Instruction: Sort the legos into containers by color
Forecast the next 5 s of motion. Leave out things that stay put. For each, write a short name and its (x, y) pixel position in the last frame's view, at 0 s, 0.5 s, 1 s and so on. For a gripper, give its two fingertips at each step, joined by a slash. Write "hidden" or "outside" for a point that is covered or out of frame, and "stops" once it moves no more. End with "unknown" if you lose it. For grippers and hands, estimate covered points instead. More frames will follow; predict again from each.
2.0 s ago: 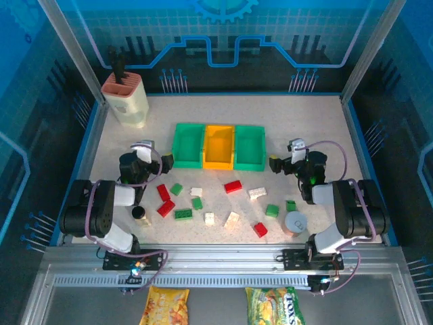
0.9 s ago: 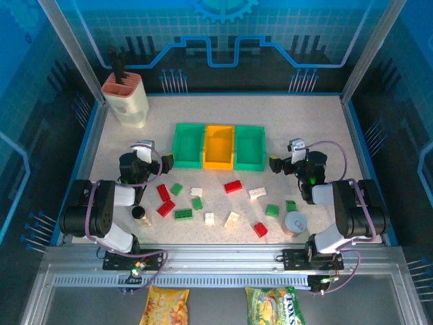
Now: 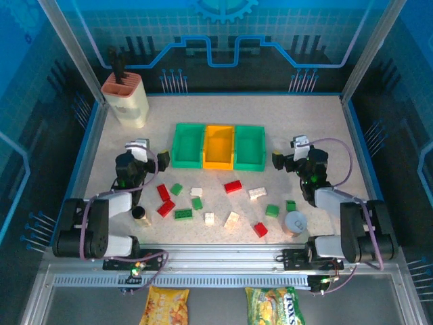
long red lego brick: (163, 193) (163, 193) (163, 193) (163, 193) (163, 193) (165, 191) (178, 176) (211, 153) (235, 148) (250, 147) (252, 153)
robot's left gripper: (143, 148)/(165, 150) (135, 153)/(157, 148) (142, 168)/(163, 162) (152, 189)/(167, 183) (156, 194)/(167, 190) (160, 193)/(167, 190) (173, 172)/(180, 170) (213, 148)/(219, 147) (245, 140)/(251, 139) (246, 146)/(253, 146) (245, 146)/(254, 146)
robot's right gripper: (276, 151)/(299, 146) (278, 152)/(301, 150) (263, 168)/(284, 166) (262, 169)/(284, 168) (263, 168)/(286, 167) (264, 169)/(287, 168) (264, 169)/(288, 168) (268, 171)/(292, 170) (274, 173)/(298, 173) (276, 177)/(301, 178) (276, 179)/(300, 180)

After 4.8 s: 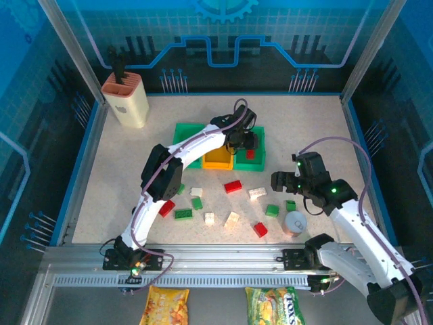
long white lego brick: (257, 193) (257, 193) (257, 193) (257, 193) (257, 193) (257, 193) (256, 193) (238, 179) hidden hidden (183, 150)
robot's left gripper: (245, 146)/(254, 146) (245, 143)/(254, 143) (231, 142)/(241, 141) (205, 147)/(215, 145) (199, 149)/(209, 147) (197, 150)/(207, 148) (197, 151)/(207, 148) (183, 154)/(192, 151) (165, 161)/(175, 157) (163, 169)/(173, 164) (160, 172)/(170, 168)
robot's right gripper: (276, 178)/(301, 179) (274, 179)/(298, 180) (260, 187)/(282, 185) (249, 189)/(269, 187) (249, 195)/(268, 193) (248, 194)/(265, 192) (250, 196)/(264, 194) (234, 182)/(249, 179) (208, 164)/(221, 161) (190, 154)/(199, 144) (181, 155)/(182, 142)

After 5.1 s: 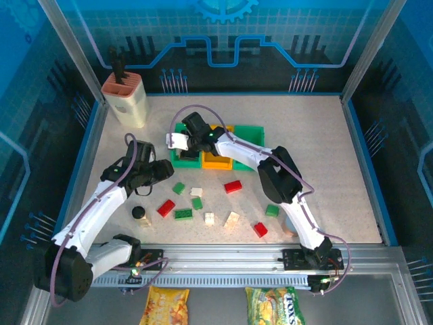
robot's left gripper: (159, 174)/(170, 170) (160, 177)/(171, 172) (162, 184)/(173, 179) (168, 190)/(180, 188) (174, 184)/(187, 187) (172, 187)/(185, 192) (175, 189)/(184, 192) (176, 189)/(183, 192) (184, 173)/(191, 175) (199, 153)/(206, 154) (212, 146)/(220, 148)
robot's right gripper: (181, 155)/(181, 142) (182, 156)/(183, 140) (184, 153)/(186, 135) (198, 157)/(202, 138) (223, 167)/(230, 148) (237, 176)/(245, 157) (243, 180)/(252, 161) (246, 181)/(255, 163) (249, 183)/(258, 165) (253, 187)/(263, 168) (258, 179)/(271, 161)

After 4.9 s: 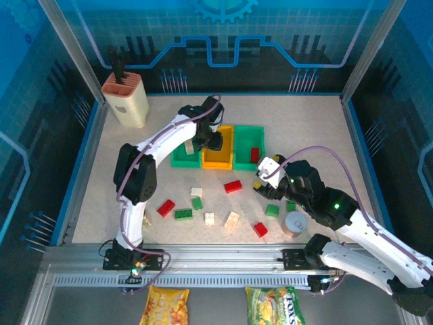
robot's left gripper: (209, 147)/(217, 148) (216, 149)/(224, 151) (215, 153)/(224, 154) (215, 146)/(224, 147) (208, 149)/(218, 150) (196, 152)/(206, 153) (189, 154)/(199, 155) (188, 154)/(198, 154) (188, 154)/(198, 155) (187, 156)/(197, 156) (186, 157)/(196, 158)
robot's right gripper: (257, 180)/(270, 162) (260, 180)/(274, 162) (261, 180)/(275, 162) (259, 181)/(272, 163) (242, 181)/(258, 169) (230, 189)/(248, 179) (219, 187)/(240, 177) (222, 189)/(242, 182) (224, 190)/(240, 185) (225, 188)/(238, 184) (223, 177)/(237, 172)

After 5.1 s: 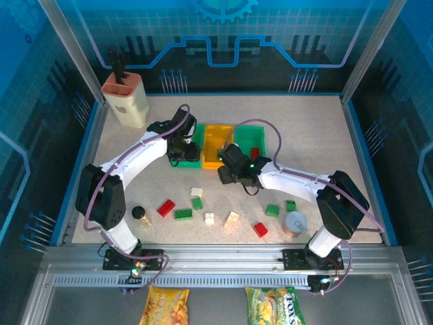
robot's left gripper: (185, 158)/(195, 158) (183, 160)/(193, 160) (178, 158)/(189, 158) (175, 161)/(185, 161) (173, 161)/(184, 161) (173, 161)/(184, 161) (171, 167)/(182, 167) (166, 188)/(176, 187) (164, 206)/(178, 203) (164, 200)/(178, 197) (160, 205)/(176, 202)
robot's right gripper: (225, 173)/(239, 169) (237, 154)/(251, 152) (239, 138)/(252, 138) (239, 130)/(251, 134) (238, 131)/(250, 137) (238, 131)/(252, 138) (240, 128)/(254, 135) (243, 128)/(258, 134) (244, 131)/(259, 136) (244, 133)/(259, 138) (245, 135)/(260, 140)

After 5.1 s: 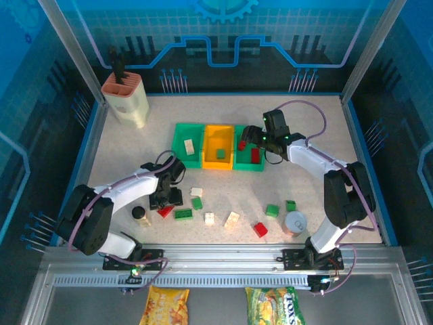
long red lego brick: (166, 208) (167, 213) (170, 211) (179, 206) (189, 192) (213, 171) (242, 151) (248, 149) (245, 152) (241, 154) (239, 155)
long green lego brick: (183, 214) (183, 214) (183, 214) (194, 213) (198, 213) stops
robot's left gripper: (160, 206)/(176, 204) (163, 210)/(174, 208) (166, 207)/(174, 206) (176, 202)/(183, 201) (186, 189)/(192, 188) (210, 167)/(217, 167) (241, 146)/(248, 146) (246, 146)/(253, 147) (245, 146)/(253, 147) (244, 145)/(253, 146) (233, 150)/(242, 151)
robot's right gripper: (246, 135)/(260, 141) (246, 136)/(261, 142) (247, 135)/(262, 141) (252, 136)/(267, 142) (261, 136)/(276, 142) (277, 137)/(293, 144) (286, 139)/(303, 147) (289, 141)/(306, 148) (290, 143)/(307, 151) (288, 143)/(305, 151) (274, 153)/(291, 158)

